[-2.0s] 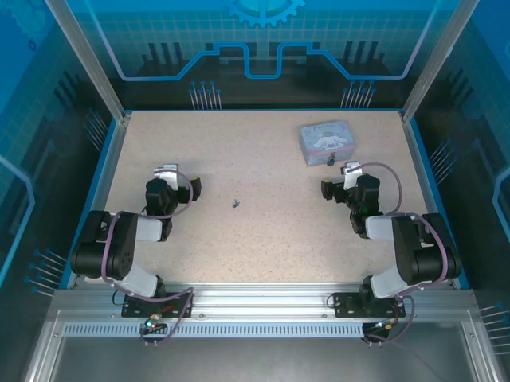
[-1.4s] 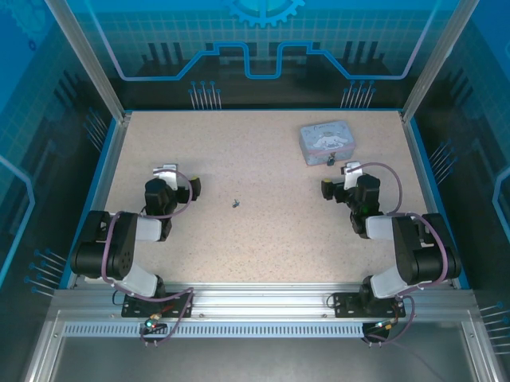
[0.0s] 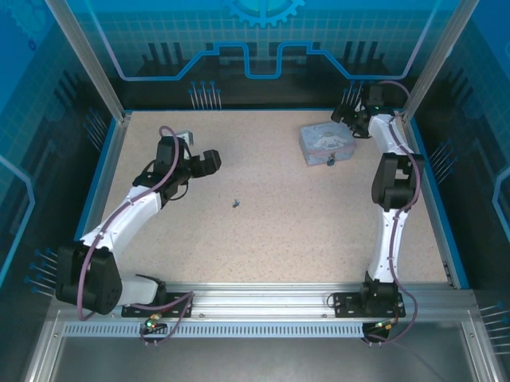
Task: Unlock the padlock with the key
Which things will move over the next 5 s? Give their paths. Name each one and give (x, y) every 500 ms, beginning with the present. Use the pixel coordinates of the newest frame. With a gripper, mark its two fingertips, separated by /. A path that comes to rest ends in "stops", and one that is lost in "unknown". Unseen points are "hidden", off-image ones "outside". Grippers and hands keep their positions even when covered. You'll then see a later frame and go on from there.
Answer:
light blue tin box: (327, 143) (315, 153) (284, 176) (279, 180) (279, 180) (276, 180) stops
small metal padlock: (331, 161) (319, 169) (287, 195) (282, 200) (281, 200) (278, 200) (273, 201) stops
robot's left gripper: (189, 163)/(215, 157) (200, 161)/(225, 155) (213, 163)/(237, 157) (236, 176)/(260, 170) (257, 170)/(280, 165) (258, 167)/(282, 162) (231, 155)/(257, 152) (213, 197)/(236, 199) (225, 200)/(235, 203) (226, 200)/(237, 203) (229, 202)/(238, 204)
robot's right gripper: (335, 118)/(354, 128) (317, 132)/(334, 139) (286, 163)/(306, 167) (292, 174)/(313, 180) (289, 178)/(308, 185) (282, 182)/(301, 189) (296, 177)/(321, 183) (287, 197)/(309, 203) stops

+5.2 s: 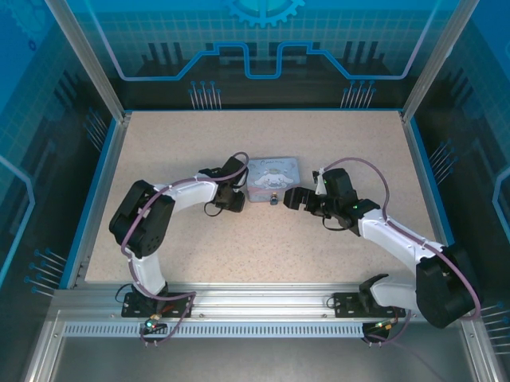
robot's left gripper: (229, 204)/(237, 206) (230, 205)/(236, 207) (233, 205)/(233, 205) (231, 194)/(232, 194) (249, 187)/(250, 187) (264, 191)/(265, 191) (273, 211)/(273, 211) (277, 233)/(288, 239) (256, 208)/(281, 216) (230, 196)/(256, 197) (220, 195)/(246, 194)
robot's right gripper: (286, 198)/(308, 203) (289, 198)/(311, 204) (290, 197)/(311, 203) (286, 195)/(305, 203) (276, 176)/(285, 190) (267, 180)/(273, 194) (290, 190)/(300, 207) (302, 210)/(322, 227) (290, 220)/(311, 228) (267, 239)/(286, 240) (257, 229)/(273, 226)

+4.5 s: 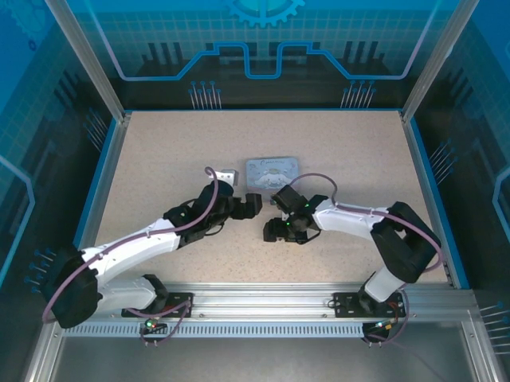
robot's left gripper: (231, 197)/(257, 198) (220, 195)/(247, 194) (220, 195)/(246, 194) (220, 195)/(246, 194) (220, 196)/(246, 194) (223, 198)/(249, 196) (232, 196)/(256, 190) (210, 191)/(232, 180) stops
robot's right gripper: (268, 239)/(288, 240) (255, 229)/(271, 227) (277, 232)/(290, 227) (276, 239)/(286, 235) (278, 240)/(286, 236) (280, 235)/(280, 234) (274, 212)/(281, 210) (259, 221)/(269, 217) (260, 219)/(267, 215) (261, 221)/(266, 219) (267, 223)/(268, 222)

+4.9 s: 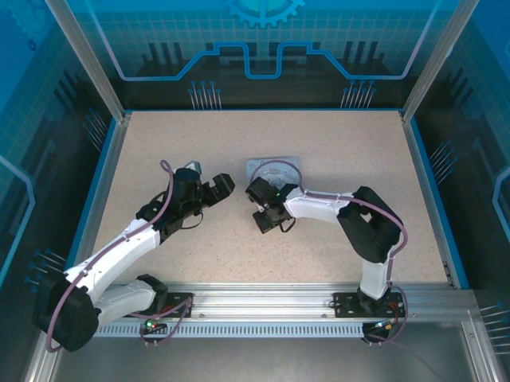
small silver key: hidden hidden (265, 183) (267, 184) (272, 185) (278, 185) stops
robot's left gripper: (208, 195)/(230, 182) (217, 197)/(236, 183) (259, 195)/(268, 178) (275, 186)/(276, 170) (280, 185)/(279, 171) (278, 183)/(277, 174) (277, 178)/(277, 176) (277, 177)/(277, 177) (276, 185)/(277, 171) (277, 181)/(278, 172) (278, 183)/(279, 176)
robot's right gripper: (266, 222)/(267, 222) (268, 207)/(268, 207) (268, 183)/(268, 183) (270, 184)/(270, 184) (276, 184)/(277, 184) (282, 184)/(282, 184) (283, 187)/(283, 187) stops

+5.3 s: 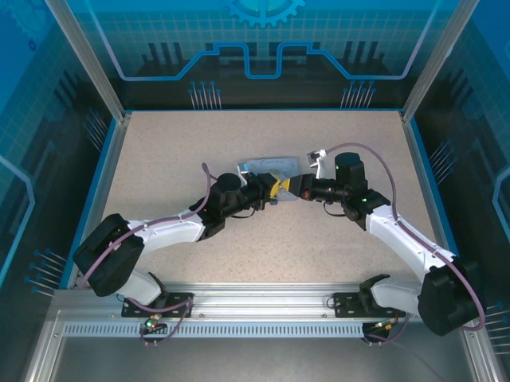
small silver key: (280, 186) (279, 184) (272, 171) (270, 165) (268, 161) (268, 161) (269, 163) (271, 166) stops
robot's left gripper: (279, 182)/(280, 180) (276, 178)/(276, 178) (268, 163)/(268, 163) (267, 159)/(267, 159) (266, 155)/(266, 155) (266, 151)/(266, 151) (266, 152)/(267, 151) (258, 157)/(262, 153) (269, 166)/(272, 163) (273, 166)/(273, 165) (271, 162)/(271, 162)
robot's right gripper: (284, 185)/(285, 185) (286, 178)/(299, 183) (288, 165)/(294, 174) (275, 159)/(278, 165) (271, 158)/(273, 163) (270, 159)/(271, 161) (271, 161)/(271, 162) (277, 167)/(277, 167) (276, 172)/(276, 172) (276, 173)/(276, 173) (277, 167)/(278, 170)

